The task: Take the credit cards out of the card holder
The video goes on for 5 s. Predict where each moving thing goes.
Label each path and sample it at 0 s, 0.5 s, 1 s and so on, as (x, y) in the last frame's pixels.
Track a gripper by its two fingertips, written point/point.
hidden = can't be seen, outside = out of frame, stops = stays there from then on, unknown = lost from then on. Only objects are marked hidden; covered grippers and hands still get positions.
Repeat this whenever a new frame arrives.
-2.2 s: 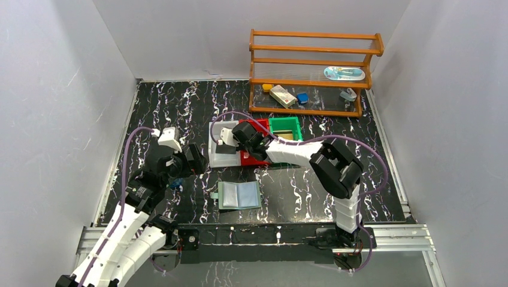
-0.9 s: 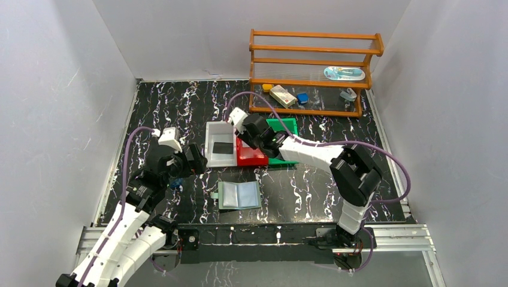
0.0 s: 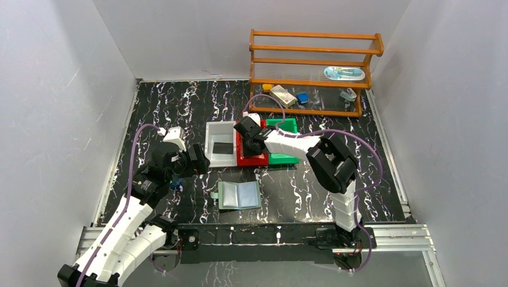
robot's left gripper: (185, 163)/(209, 161) (185, 163)/(209, 161) (186, 163)/(209, 161) (185, 163)/(209, 161) (190, 165)/(212, 162) (207, 175)/(224, 173) (215, 185)/(228, 181) (228, 185)/(234, 183) (222, 198)/(226, 197) stops
robot's right gripper: (247, 154)/(251, 153) (247, 147)/(253, 147) (245, 143)/(252, 143) (242, 145)/(253, 145) (244, 142)/(256, 142) (250, 173)/(259, 174) (247, 188)/(254, 189) (247, 190)/(254, 191) (245, 190)/(253, 192) (242, 191)/(248, 192) (230, 190)/(235, 191)

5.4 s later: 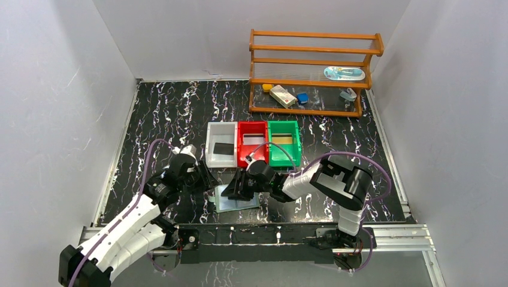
silver card with black stripe: hidden (247, 195) (247, 195) (245, 194) (245, 194) (245, 194) (245, 194) (242, 194) (240, 195) (238, 195) (235, 195)
robot's left gripper: (210, 186)/(218, 183) (223, 186)/(229, 184) (224, 194)/(229, 193) (220, 198)/(225, 196) (220, 198)/(225, 196) (220, 198)/(225, 196) (221, 198)/(225, 196) (213, 192)/(218, 190) (201, 185)/(208, 181) (207, 186)/(215, 183) (221, 188)/(227, 187)
robot's right gripper: (222, 194)/(228, 197) (230, 183)/(237, 185) (246, 189)/(254, 191) (244, 191)/(252, 193) (243, 189)/(250, 191) (242, 190)/(248, 191) (236, 188)/(242, 189) (227, 191)/(233, 192) (221, 195)/(229, 196) (224, 189)/(232, 191) (233, 188)/(239, 190)

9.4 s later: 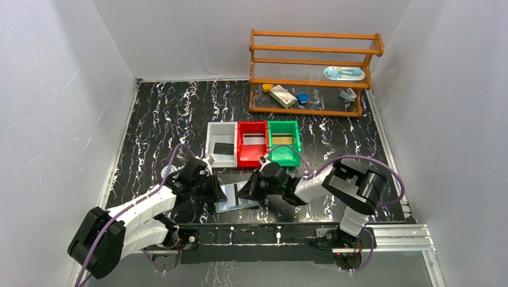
silver card with black stripe: (233, 195) (236, 194) (240, 192) (244, 191) (248, 190) (247, 189) (246, 187) (244, 188) stops
robot's left gripper: (224, 199)/(226, 198) (222, 197)/(224, 197) (221, 197)/(224, 197) (221, 197)/(224, 196) (215, 196)/(226, 192) (217, 190)/(231, 185) (233, 185)/(242, 183) (237, 189)/(242, 187) (238, 191)/(242, 190) (232, 191)/(239, 189) (233, 193)/(239, 192)
robot's right gripper: (237, 194)/(237, 194) (240, 193)/(240, 193) (243, 189)/(243, 189) (246, 186)/(246, 186) (253, 190)/(253, 190) (252, 188)/(252, 188) (251, 187)/(251, 187) (249, 187)/(249, 187) stops

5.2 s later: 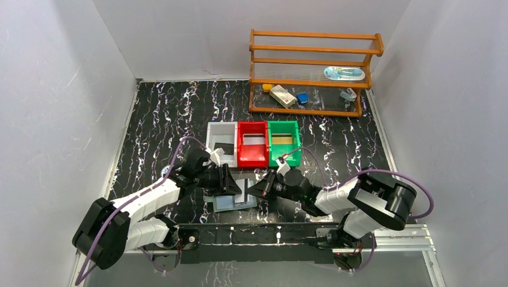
silver card with black stripe: (241, 190) (242, 191) (243, 187) (247, 175) (255, 144) hidden hidden hidden hidden hidden (255, 140)
robot's left gripper: (236, 193)/(241, 191) (237, 194)/(240, 193) (238, 193)/(242, 192) (224, 189)/(237, 187) (205, 179)/(226, 176) (197, 172)/(219, 171) stops
robot's right gripper: (246, 190)/(246, 190) (246, 191)/(246, 191) (244, 189)/(244, 189) (249, 174)/(249, 174) (256, 143)/(256, 143) (251, 145)/(251, 145) (253, 137)/(253, 137) (254, 136)/(254, 136) (256, 141)/(256, 137) (255, 142)/(256, 134) (243, 139)/(252, 132)

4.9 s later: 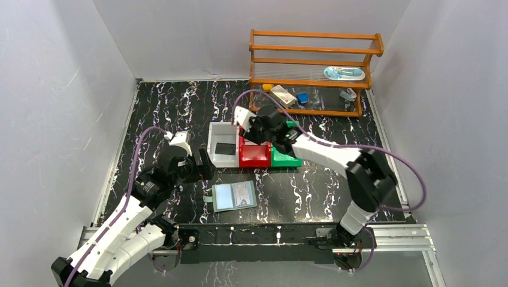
robot's left gripper: (192, 170)/(215, 167) (202, 174)/(224, 172) (215, 182)/(233, 179) (221, 187)/(237, 183) (226, 190)/(239, 186) (227, 201)/(236, 197) (229, 200)/(234, 198) stops
robot's right gripper: (249, 134)/(253, 124) (246, 172)/(252, 170) (238, 193)/(243, 193) (241, 190)/(247, 191) (242, 192)/(247, 193) (240, 192)/(244, 193) stops

